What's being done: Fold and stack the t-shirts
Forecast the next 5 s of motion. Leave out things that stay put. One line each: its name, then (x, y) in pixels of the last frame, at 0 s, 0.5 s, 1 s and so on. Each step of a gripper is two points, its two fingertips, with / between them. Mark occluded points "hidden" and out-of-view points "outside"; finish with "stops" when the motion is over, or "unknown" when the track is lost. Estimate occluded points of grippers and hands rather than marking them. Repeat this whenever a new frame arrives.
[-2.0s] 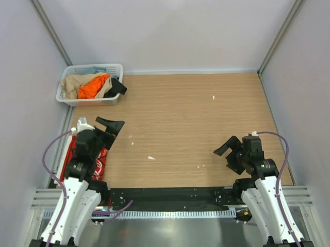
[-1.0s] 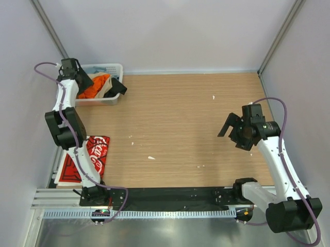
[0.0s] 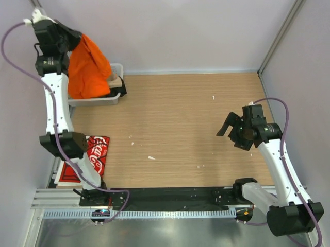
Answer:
orange t-shirt: (88, 71) (146, 102) (160, 130) (164, 142) (163, 141) (163, 141) (163, 141) (163, 141) (164, 130) (161, 102) (134, 91)
beige t-shirt: (93, 83) (85, 86) stops
robot's left gripper: (81, 31)/(81, 31) (147, 96)/(156, 94) (136, 141)/(150, 139) (134, 120)/(145, 118) (141, 112)/(146, 111) (136, 115)/(142, 115) (134, 113)/(142, 113) (137, 112)/(138, 112) (140, 110)/(140, 110) (121, 58)/(121, 58) (56, 38)/(56, 38)
robot's right gripper: (218, 134)/(234, 144) (213, 136)/(229, 145) (198, 139)/(211, 146) (188, 139)/(199, 141) (184, 125)/(193, 127) (156, 115)/(161, 117) (152, 110)/(156, 112) (149, 113)/(154, 115) (155, 114)/(155, 114) (193, 52)/(193, 52) (208, 76)/(208, 76)

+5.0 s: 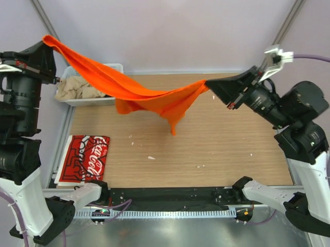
orange t-shirt: (131, 90) (126, 117) (176, 156) (175, 157) (176, 155) (181, 129) (180, 119) stops
robot's left gripper: (52, 37)/(52, 37) (145, 30)/(145, 30) (173, 98)/(187, 101) (126, 139)/(142, 138) (131, 144)/(146, 145) (141, 104)/(156, 106) (122, 118)/(136, 118) (118, 146)/(131, 141) (123, 147)/(133, 141) (127, 145)/(128, 144) (126, 144)/(126, 144)
robot's right gripper: (205, 80)/(205, 80) (213, 111)/(213, 111) (227, 144)/(243, 151) (195, 133)/(210, 135) (197, 132)/(209, 134) (203, 109)/(215, 113) (213, 117)/(226, 120) (223, 150)/(229, 155) (222, 153)/(229, 159) (222, 156)/(228, 161) (226, 159)/(226, 159)

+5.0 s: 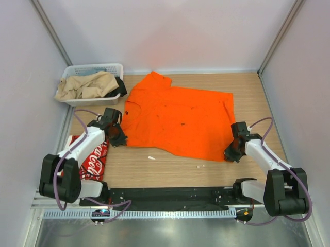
orange t-shirt: (179, 119) (178, 112) stops
robot's left gripper: (125, 144)/(125, 144) (132, 111)/(132, 111) (129, 117)/(135, 115) (133, 120)/(136, 120) (131, 120)/(135, 119) (132, 121)/(134, 120) (133, 121)/(133, 121) (135, 113)/(135, 113) (136, 113)/(136, 113) (136, 113)/(136, 113) (139, 104)/(139, 104)
robot's right gripper: (226, 159)/(226, 159) (228, 136)/(228, 136) (225, 123)/(234, 129) (223, 127)/(232, 132) (223, 127)/(231, 133) (222, 127)/(230, 133) (222, 129)/(231, 135) (232, 123)/(236, 128) (232, 126)/(235, 130) (230, 127)/(233, 132) (231, 130)/(232, 132)

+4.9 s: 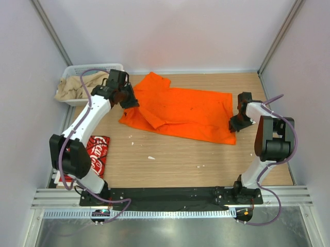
orange t-shirt: (178, 111) (178, 111) (178, 111) (178, 111) (179, 114) (181, 122) (181, 128) stops
robot's left gripper: (139, 105)/(139, 105) (143, 101)/(143, 101) (148, 96)/(151, 95) (135, 102)/(140, 101) (131, 120)/(132, 120) (131, 137)/(131, 137) (123, 137)/(132, 134) (116, 147)/(125, 141) (122, 144)/(127, 141) (122, 145)/(128, 141) (124, 149)/(130, 146)
robot's right gripper: (231, 130)/(232, 132) (231, 131)/(231, 131) (231, 130)/(231, 130) (233, 124)/(238, 129) (222, 138)/(225, 139) (235, 144)/(238, 147) (203, 129)/(215, 131) (160, 142)/(166, 139) (157, 143)/(163, 139) (162, 142)/(163, 141) (163, 139)/(164, 138)

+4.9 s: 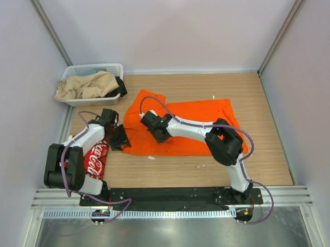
robot's left gripper: (123, 149)/(130, 145) (127, 149)/(127, 149) (121, 154)/(128, 149) (123, 150)/(129, 147) (126, 149)/(127, 148) (125, 150)/(129, 147) (126, 150)/(129, 148) (127, 150)/(127, 150) (123, 154)/(123, 154) (119, 161)/(122, 159) (128, 145)/(131, 142)
robot's right gripper: (163, 139)/(164, 139) (172, 127)/(173, 127) (184, 120)/(195, 117) (231, 133)/(239, 135) (236, 138)/(244, 142) (238, 137)/(243, 139) (227, 129)/(232, 131) (220, 125)/(223, 126) (223, 125)/(225, 126) (223, 125)/(225, 126) (226, 127)/(233, 130)

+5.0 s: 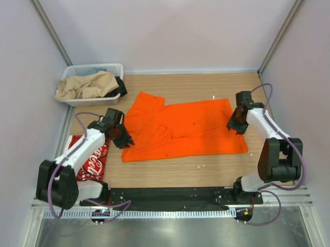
orange t-shirt: (180, 130) (181, 128) (181, 126) (181, 126) (181, 126) (181, 126) (182, 126) (183, 125) stops
robot's left gripper: (130, 146)/(133, 143) (133, 146)/(137, 144) (122, 140)/(131, 137) (120, 153)/(129, 148) (124, 152)/(126, 150) (117, 152)/(125, 146) (130, 131)/(135, 128) (133, 134)/(138, 133) (131, 112)/(139, 111) (137, 98)/(143, 99) (138, 96)/(143, 97)
robot's right gripper: (230, 130)/(236, 133) (235, 144)/(239, 146) (235, 141)/(245, 147) (238, 150)/(244, 155) (240, 152)/(241, 153) (240, 148)/(246, 153) (230, 107)/(230, 107) (229, 103)/(229, 103) (230, 98)/(233, 99) (230, 93)/(238, 96) (231, 94)/(238, 97)

